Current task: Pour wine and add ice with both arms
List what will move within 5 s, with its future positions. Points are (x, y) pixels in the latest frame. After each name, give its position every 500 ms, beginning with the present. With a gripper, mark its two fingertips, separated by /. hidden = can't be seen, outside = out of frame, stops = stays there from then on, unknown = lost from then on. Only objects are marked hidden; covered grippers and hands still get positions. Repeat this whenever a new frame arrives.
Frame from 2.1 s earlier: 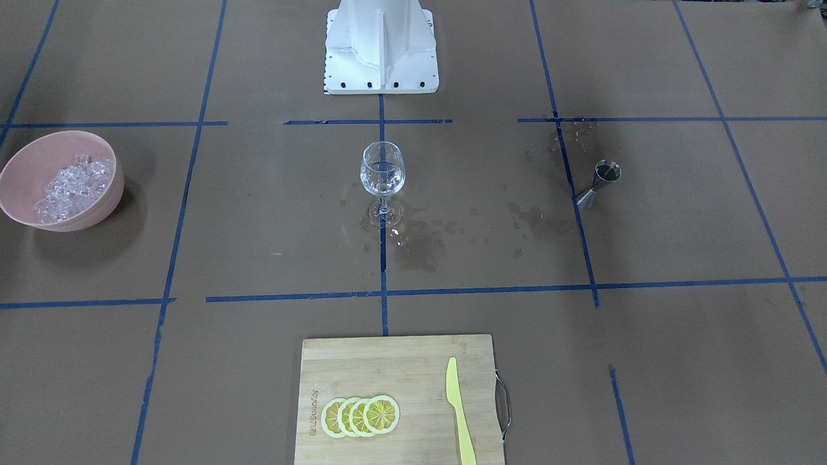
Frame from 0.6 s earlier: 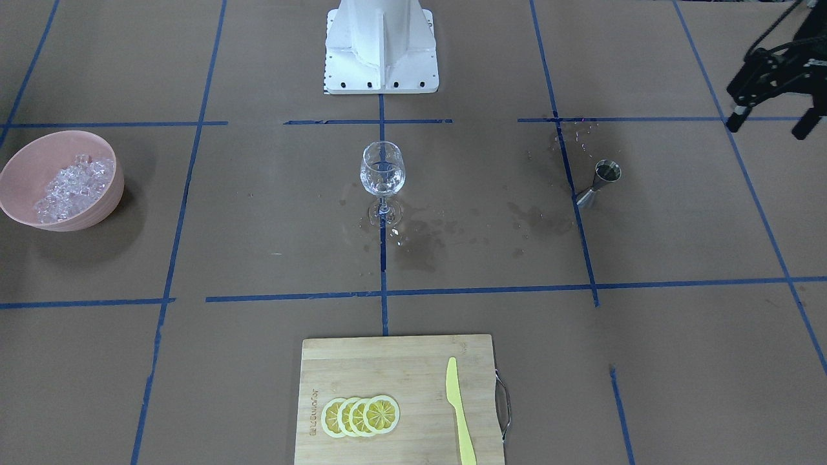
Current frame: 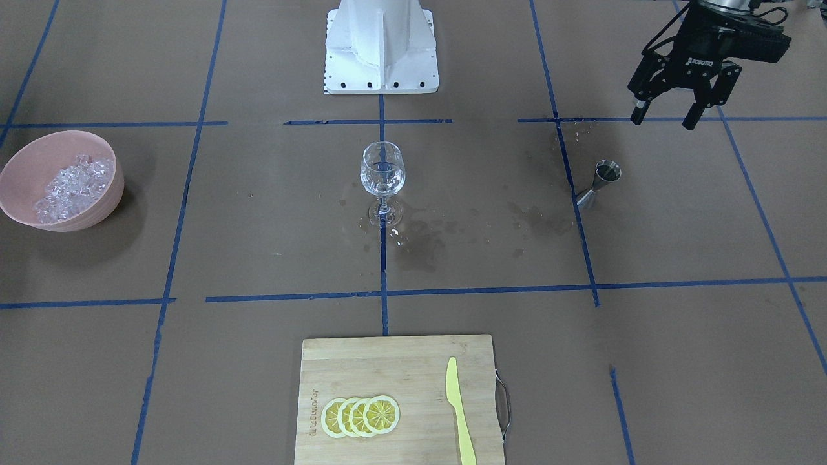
robot's left gripper: (685, 129)/(636, 124) (639, 116)/(594, 115) (615, 106)/(574, 112) (615, 112)/(575, 121) (604, 137)/(567, 145) (607, 153)/(568, 162) (614, 161)/(575, 170) (612, 176)/(575, 186) (622, 187)/(587, 198) (612, 194)/(577, 205) (613, 195)/(579, 207)
robot's right gripper: outside outside outside outside outside outside (2, 175)/outside (7, 176)/outside stops

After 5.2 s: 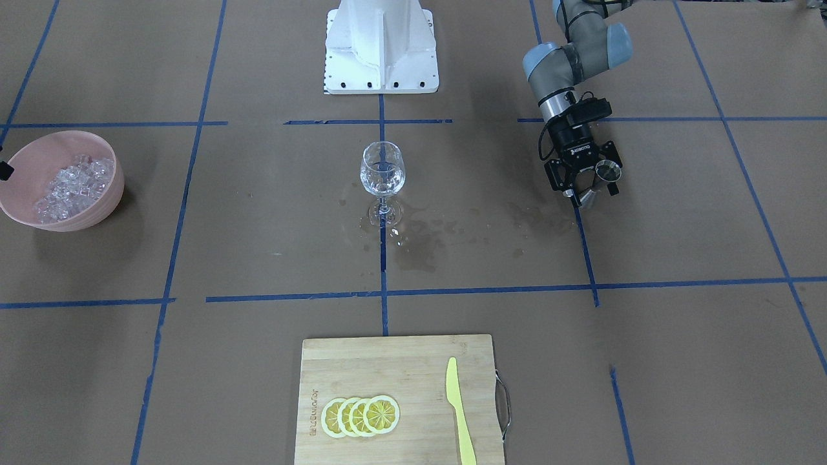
steel jigger: (598, 182) (598, 182) (598, 182) (598, 182) (598, 182) (599, 180) (600, 171) (592, 160) (567, 155) (549, 150) (524, 147)
robot's left gripper: (614, 195)/(580, 207) (616, 197)/(584, 208) (616, 198)/(589, 208) (616, 200)/(594, 207) (611, 200)/(592, 206) (607, 200)/(593, 204) (606, 189)/(597, 191) (598, 180)/(589, 182) (569, 180)/(558, 182) (557, 177)/(545, 177) (530, 173)/(517, 174)

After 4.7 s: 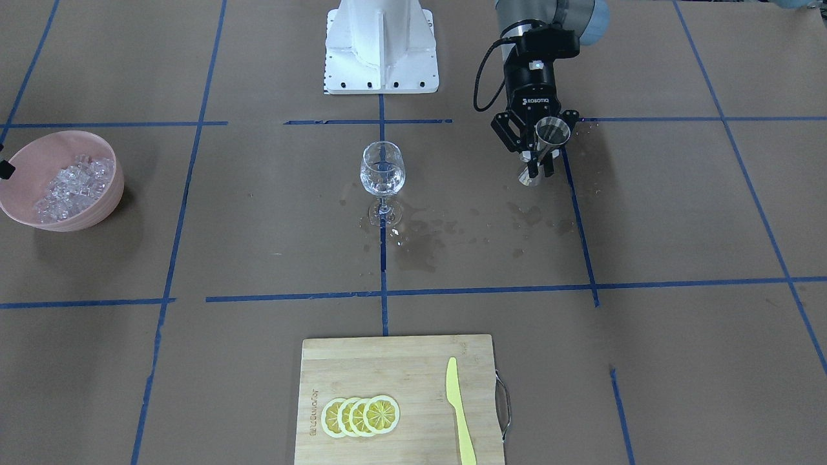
steel jigger: (543, 147) (508, 147) (473, 147) (450, 147) (442, 147) (433, 146) (428, 146) (424, 146) (423, 144) (423, 141) (426, 137)
robot's left gripper: (548, 175)/(536, 176) (511, 173)/(498, 174) (477, 175)/(464, 174) (451, 177)/(439, 176) (449, 176)/(437, 176) (441, 171)/(430, 171) (436, 173)/(426, 174) (434, 170)/(425, 172) (430, 166)/(422, 168) (430, 162)/(424, 165) (432, 157)/(428, 162)

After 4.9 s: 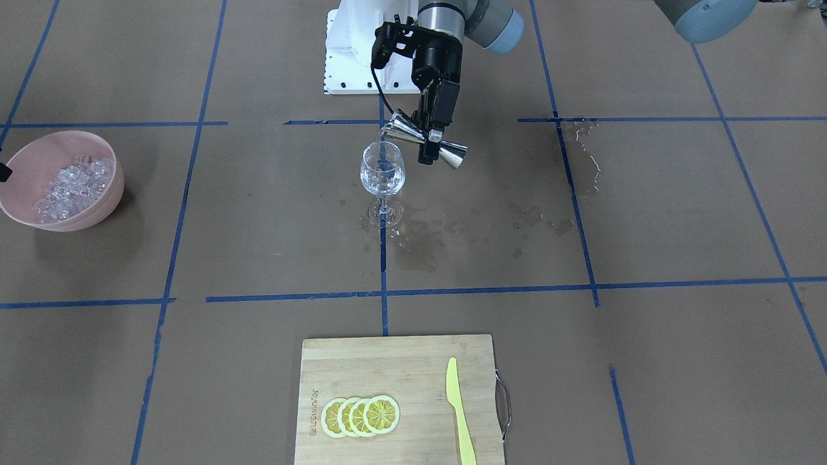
steel jigger: (425, 138) (427, 133) (427, 128) (426, 125) (432, 116) (430, 112) (433, 116) (450, 120) (466, 125) (502, 127) (540, 128)
robot's left gripper: (432, 158)/(427, 162) (435, 151)/(432, 156) (435, 144)/(433, 150) (433, 142)/(432, 148) (437, 128)/(433, 135) (440, 134)/(431, 138) (436, 140)/(424, 142) (439, 144)/(426, 144) (470, 154)/(456, 153) (510, 162)/(497, 161) (561, 159)/(547, 158)
robot's right gripper: (8, 178)/outside (8, 178)/outside (7, 179)/outside (8, 179)/outside (7, 179)/outside (4, 181)/outside (5, 181)/outside (29, 178)/outside (61, 175)/(9, 175) (82, 172)/(31, 172) (84, 168)/(33, 168)

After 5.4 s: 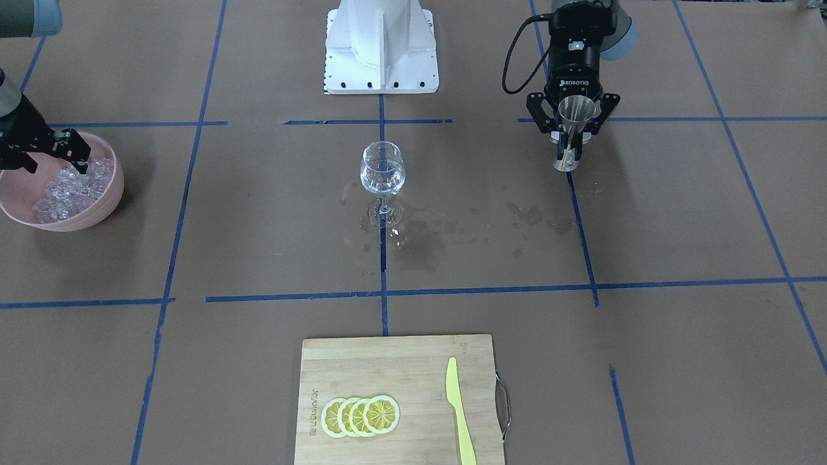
steel jigger: (572, 129) (576, 130) (584, 133) (600, 143) (613, 161) (616, 169) (613, 170) (608, 170) (605, 169) (604, 171) (601, 176)
clear ice cube: (74, 172) (71, 173) (70, 172) (70, 164) (67, 155) (78, 149) (90, 147) (100, 146) (110, 146) (117, 146) (135, 143)
robot's left gripper: (576, 158)/(562, 158) (581, 159)/(567, 158) (587, 161)/(573, 161) (601, 170)/(588, 170) (612, 188)/(600, 188) (622, 198)/(611, 198) (603, 188)/(593, 188) stops
robot's right gripper: (85, 172)/(39, 171) (81, 176)/(58, 176) (81, 173)/(71, 173) (79, 163)/(68, 164) (75, 153)/(64, 154) (88, 146)/(77, 148) (102, 144)/(91, 147) (111, 144)/(100, 147) (119, 144)/(108, 147) (125, 143)/(114, 146) (141, 140)/(130, 144)

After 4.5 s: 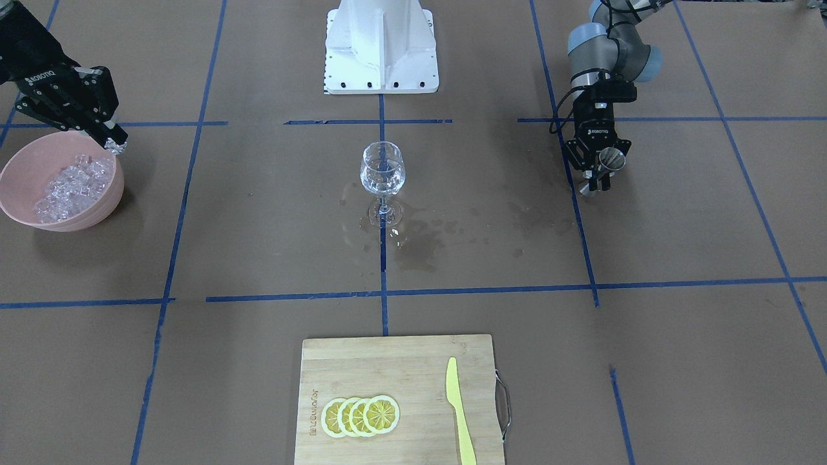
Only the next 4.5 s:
clear ice cube: (115, 146) (134, 143) (146, 141) (153, 140) (161, 138) (174, 137) (221, 140) (283, 143) (317, 144) (352, 145)
robot's left gripper: (605, 190)/(594, 190) (607, 190)/(590, 190) (611, 189)/(585, 189) (614, 185)/(573, 184) (621, 175)/(580, 173) (612, 160)/(572, 155) (610, 139)/(571, 132) (609, 118)/(570, 111) (602, 93)/(561, 87) (601, 71)/(559, 65)
robot's right gripper: (124, 143)/(113, 147) (139, 141)/(128, 144) (163, 136)/(152, 140) (168, 135)/(157, 139) (171, 134)/(160, 138) (180, 132)/(169, 137) (218, 136)/(208, 141) (290, 138)/(279, 143) (343, 137)/(332, 142) (366, 141)/(355, 146)

